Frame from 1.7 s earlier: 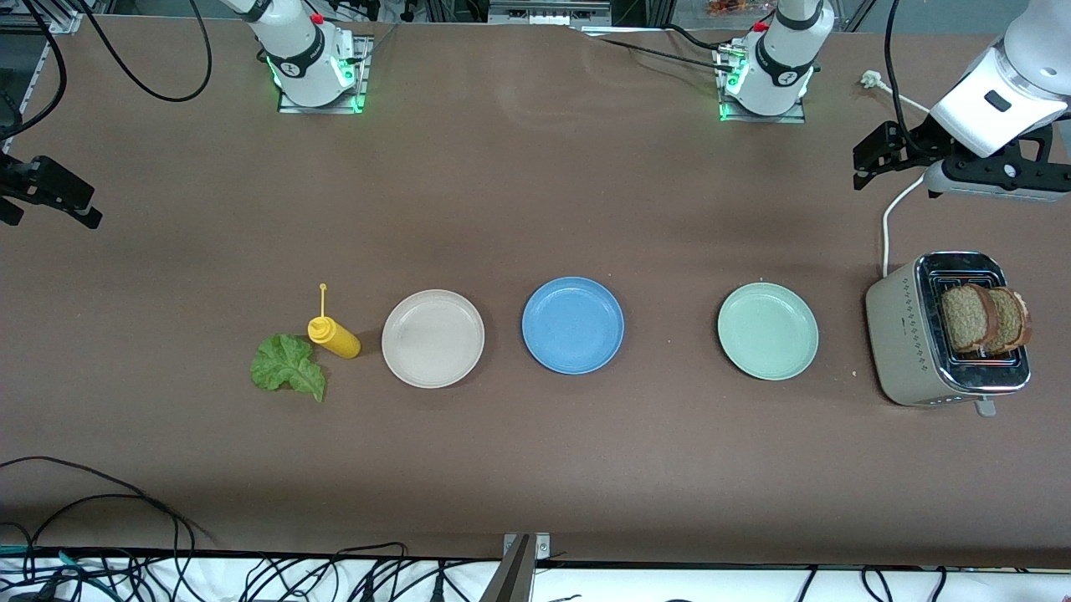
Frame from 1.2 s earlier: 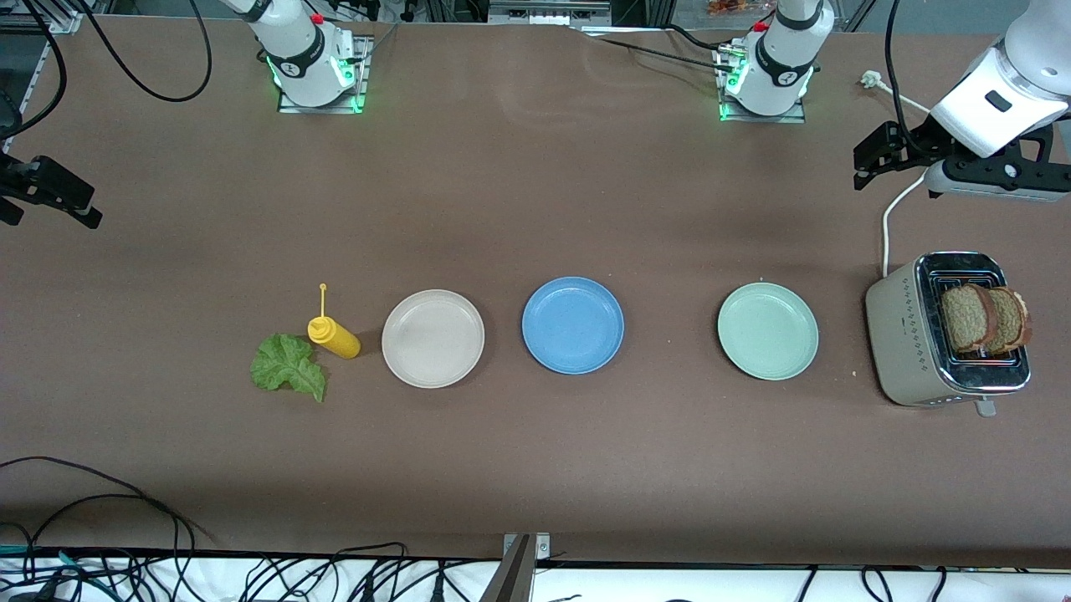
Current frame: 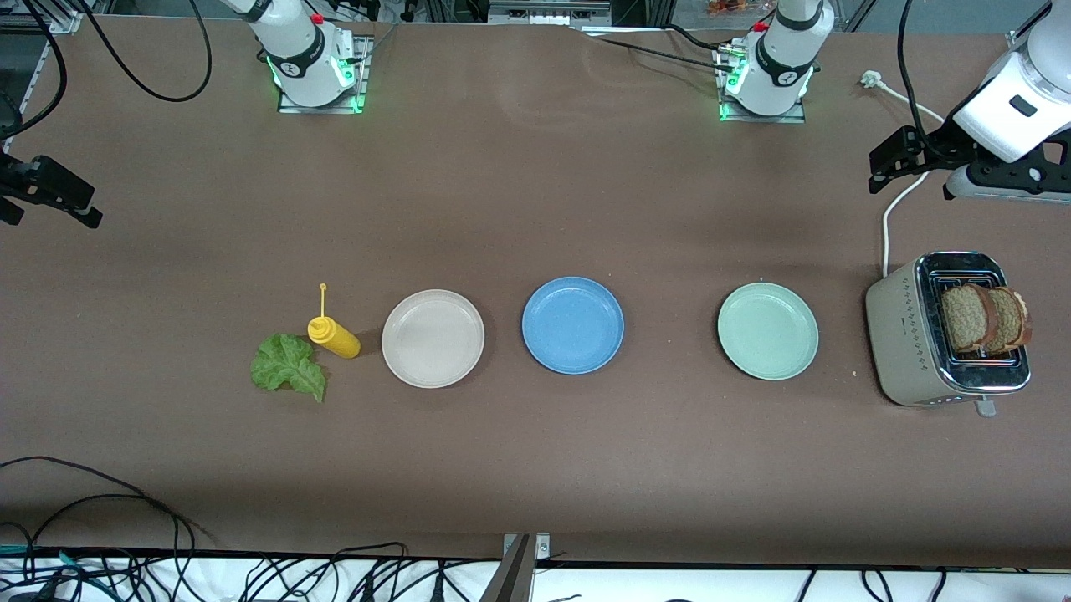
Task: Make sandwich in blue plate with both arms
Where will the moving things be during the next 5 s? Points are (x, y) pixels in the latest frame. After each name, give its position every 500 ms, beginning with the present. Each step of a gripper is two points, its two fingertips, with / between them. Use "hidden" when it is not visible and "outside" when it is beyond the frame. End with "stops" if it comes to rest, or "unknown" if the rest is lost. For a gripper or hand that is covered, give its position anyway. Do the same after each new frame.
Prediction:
brown bread slice: (967, 319) (967, 319) (967, 319) (967, 319) (967, 319) (967, 319) (964, 317) (961, 306) (928, 289) (816, 271) (682, 261)
robot's left gripper: (874, 187)/(943, 193) (873, 193)/(940, 199) (946, 213)/(1013, 214) (975, 289)/(1037, 289) (963, 317)/(1020, 324) (950, 320)/(1001, 327) (956, 312)/(971, 313) (975, 299)/(980, 299) (970, 270)/(976, 271) (829, 244)/(835, 247) (688, 248)/(692, 251)

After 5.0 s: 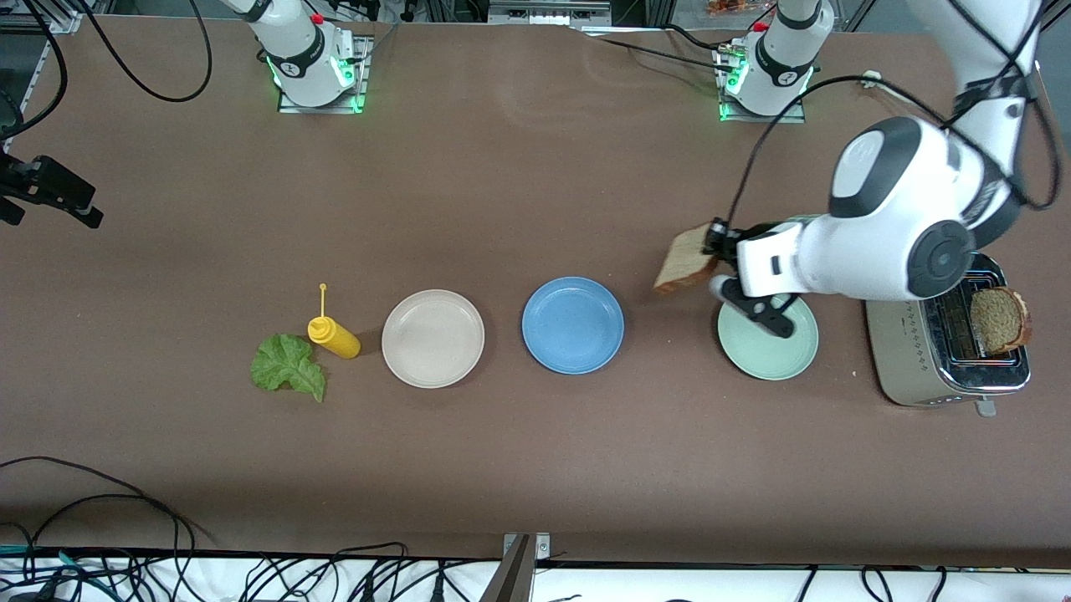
brown bread slice: (686, 259) (643, 281) (599, 303) (571, 316) (568, 316) (570, 320) stops
robot's left gripper: (701, 247)/(705, 250) (624, 280)/(628, 282) (599, 306)/(601, 307) (586, 311)/(588, 313) (580, 310)/(582, 312) (578, 307)/(589, 317) (613, 318)/(637, 343) (674, 321)/(703, 353) (787, 300)/(828, 337) (837, 232)/(897, 265) (862, 213)/(925, 243)
robot's right gripper: (22, 218)/(95, 222) (22, 218)/(95, 222) (22, 218)/(95, 221) (21, 218)/(95, 221) (22, 218)/(95, 221) (28, 220)/(101, 222) (41, 225)/(113, 226) (55, 233)/(125, 234) (77, 249)/(140, 249) (76, 255)/(138, 254) (124, 298)/(180, 296)

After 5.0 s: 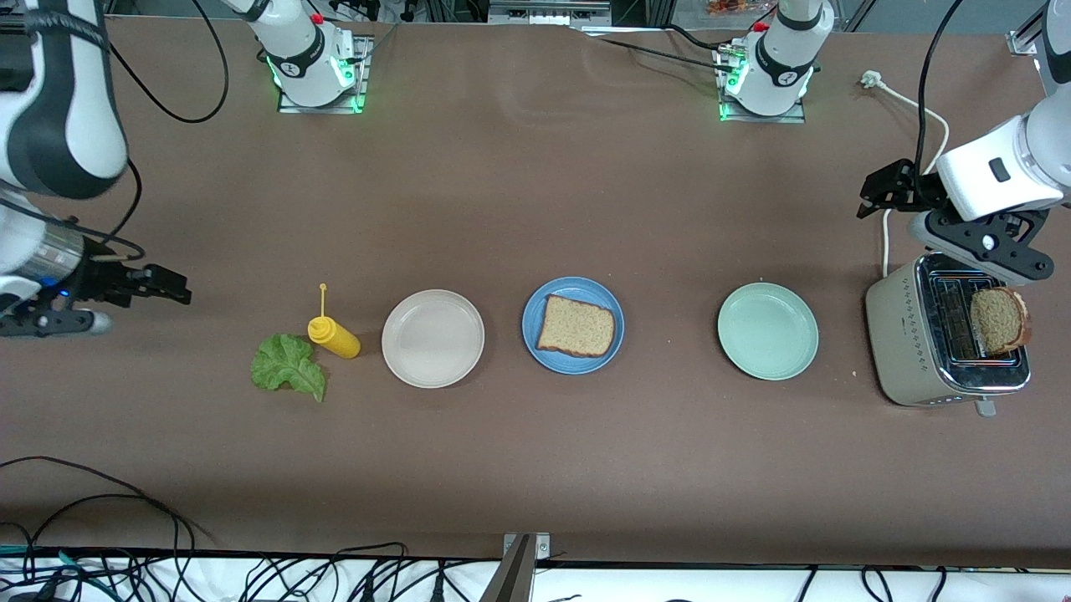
green lettuce leaf: (288, 366) (288, 366) (288, 366) (288, 366) (290, 368) (297, 373) (285, 356) (272, 338) (269, 316) (322, 298) (413, 287)
robot's left gripper: (863, 210)/(927, 240) (885, 186)/(955, 212) (898, 180)/(969, 204) (895, 175)/(965, 199) (906, 176)/(976, 199) stops
robot's right gripper: (130, 302)/(186, 299) (185, 332)/(235, 326) (225, 346)/(270, 340) (245, 354)/(289, 347) (256, 362)/(299, 354) (272, 363)/(290, 359) (276, 357)/(284, 355) (252, 336)/(256, 335) (231, 306)/(236, 305) (303, 286)/(308, 285) (384, 274)/(390, 274)

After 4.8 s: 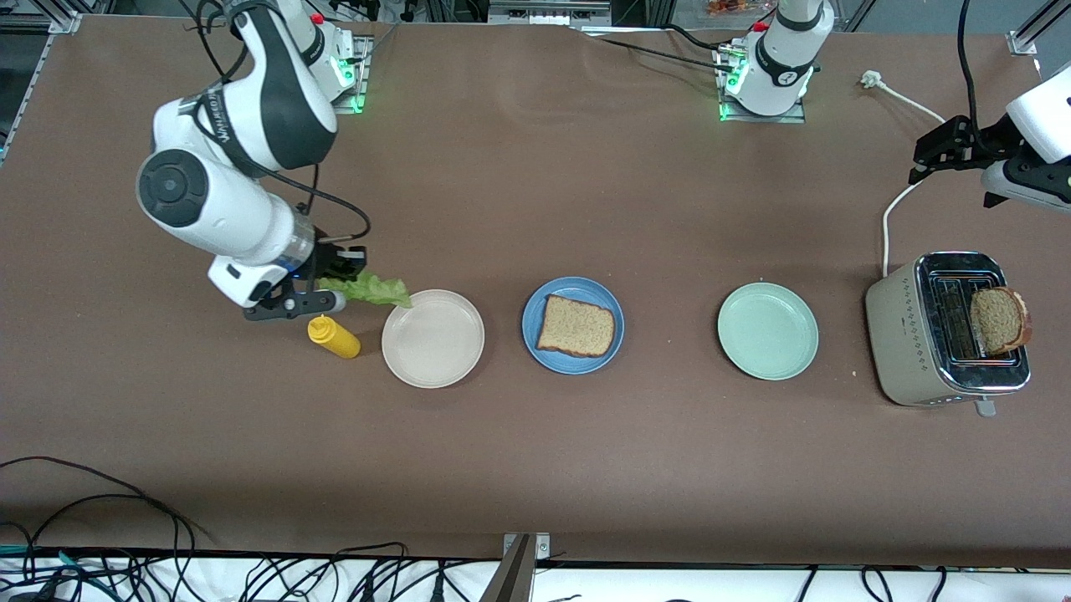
green lettuce leaf: (368, 291) (465, 282) (544, 281) (591, 289) (594, 304) (591, 317) (588, 319) (584, 320) (581, 319) stops
robot's left gripper: (914, 178)/(984, 199) (914, 177)/(983, 199) (913, 176)/(982, 197) (918, 176)/(987, 197) (919, 177)/(987, 197) (919, 177)/(987, 197) (919, 176)/(987, 197) (918, 176)/(986, 196) (918, 176)/(985, 196) (932, 177)/(1000, 196) (951, 182)/(1019, 197)
robot's right gripper: (344, 277)/(349, 276) (439, 263)/(445, 263) (523, 252)/(527, 254) (574, 267)/(578, 269) (581, 287)/(585, 289) (580, 301)/(584, 302) (571, 298)/(590, 307) (562, 292)/(602, 308) (527, 299)/(573, 311) (427, 303)/(479, 298) (319, 305)/(364, 273)

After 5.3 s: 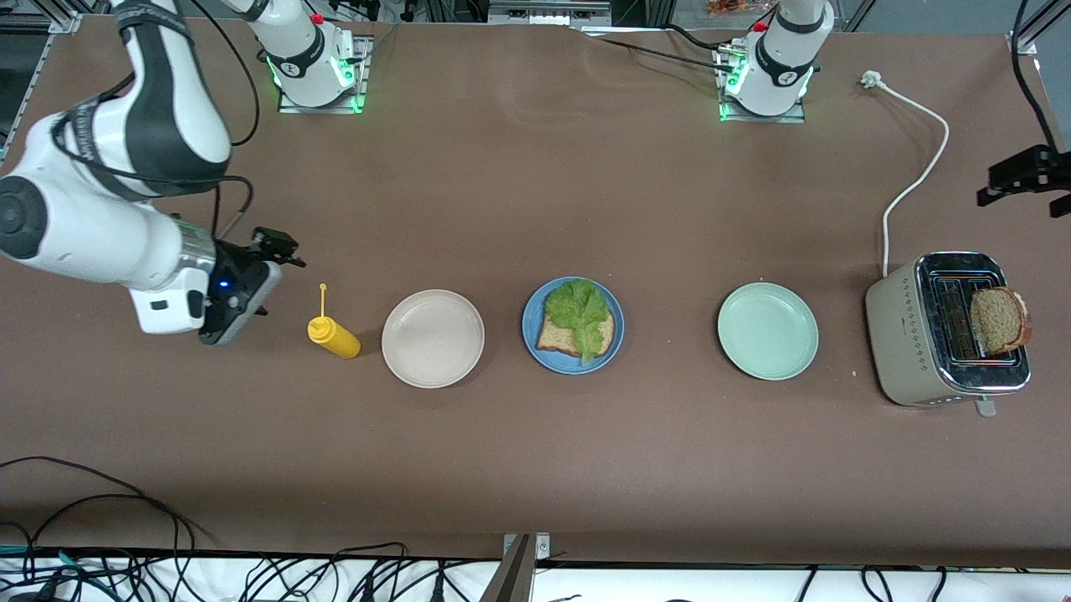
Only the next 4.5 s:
robot's left gripper: (980, 199)/(1048, 210) (992, 217)/(1059, 226) (933, 217)/(1003, 234) (919, 202)/(990, 218) (892, 191)/(963, 210) (896, 180)/(966, 198) stops
robot's right gripper: (264, 309)/(300, 265) (223, 314)/(244, 264) (238, 331)/(245, 282) (273, 338)/(275, 292) (315, 343)/(315, 300) (341, 349)/(339, 305) (339, 360)/(338, 314) (351, 366)/(350, 320) (358, 365)/(358, 324) (366, 361)/(366, 340)

